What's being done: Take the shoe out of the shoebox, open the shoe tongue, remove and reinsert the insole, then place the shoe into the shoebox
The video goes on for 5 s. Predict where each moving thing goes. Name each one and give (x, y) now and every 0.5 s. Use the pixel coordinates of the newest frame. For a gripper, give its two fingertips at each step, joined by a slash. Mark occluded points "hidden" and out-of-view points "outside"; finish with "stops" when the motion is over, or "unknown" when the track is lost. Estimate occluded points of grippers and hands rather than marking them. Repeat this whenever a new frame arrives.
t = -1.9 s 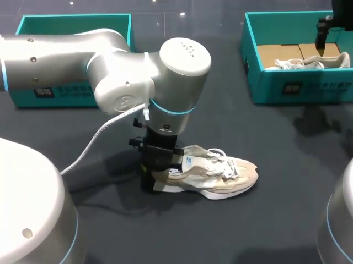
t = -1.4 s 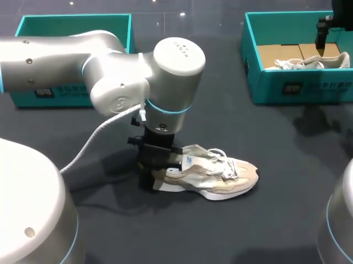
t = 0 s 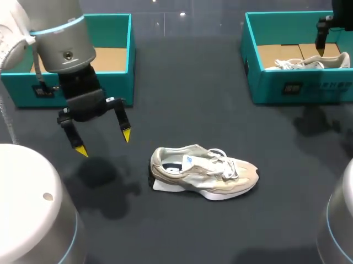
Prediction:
robot's left gripper: (124, 141)/(90, 154) (114, 141)/(81, 159) (102, 141)/(79, 167) (101, 149)/(84, 176) (99, 155)/(89, 181) (100, 156)/(91, 181) (109, 158)/(102, 183) (124, 157)/(119, 181) (136, 155)/(133, 179) (148, 155)/(145, 178) (152, 157)/(149, 180)

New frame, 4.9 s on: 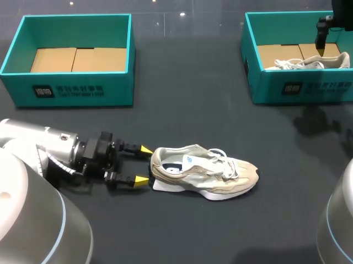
robot's left gripper: (152, 157)/(148, 180) (155, 158)/(152, 182) (161, 159)/(158, 182) (166, 160)/(164, 183) (171, 160)/(168, 183) (174, 161)/(171, 184) stops

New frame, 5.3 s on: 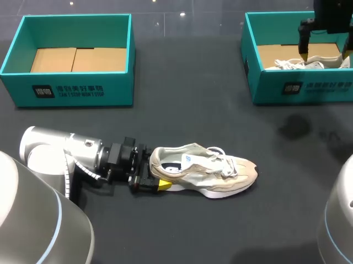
robot's right gripper: (305, 60)/(339, 57) (262, 80)/(298, 78) (252, 84)/(288, 81) (245, 92)/(281, 91) (224, 122)/(259, 123) (208, 128)/(243, 129) (190, 139)/(224, 136) (177, 147)/(207, 142) (174, 158)/(195, 154) (175, 164)/(190, 160) (177, 166)/(194, 160)

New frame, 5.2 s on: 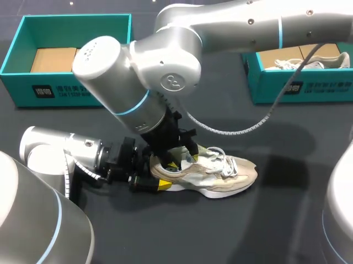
robot's right gripper: (178, 165)/(194, 159) (184, 166)/(199, 160) (192, 164)/(205, 160) (196, 163)/(206, 159) (201, 159)/(202, 158) (219, 154)/(220, 154) (229, 154)/(230, 154) (242, 157)/(244, 157) (248, 163)/(249, 164) (249, 161)/(264, 165) (250, 148)/(268, 151)

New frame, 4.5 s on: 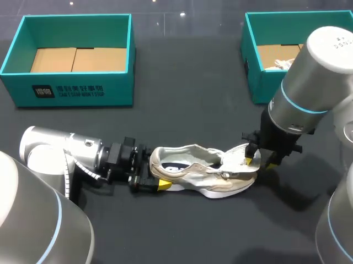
robot's right gripper: (249, 161)/(264, 165) (250, 148)/(268, 151) (242, 132)/(262, 132) (218, 120)/(234, 115) (197, 122)/(211, 113) (186, 125)/(192, 117) (177, 125)/(177, 125) (174, 133)/(174, 133) (166, 147)/(166, 147) (162, 150)/(162, 150) (173, 160)/(173, 160)

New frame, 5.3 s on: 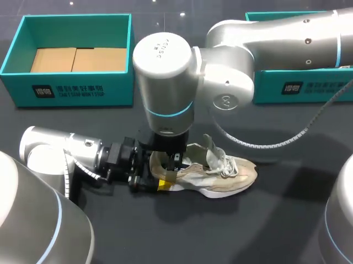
robot's right gripper: (177, 165)/(177, 165) (184, 169)/(184, 169) (193, 166)/(193, 166) (197, 166)/(197, 165) (195, 174)/(197, 165) (194, 177)/(196, 168) (192, 180)/(193, 176) (191, 180)/(192, 177) (194, 174)/(195, 173) (200, 170)/(200, 169) (202, 167)/(201, 166)

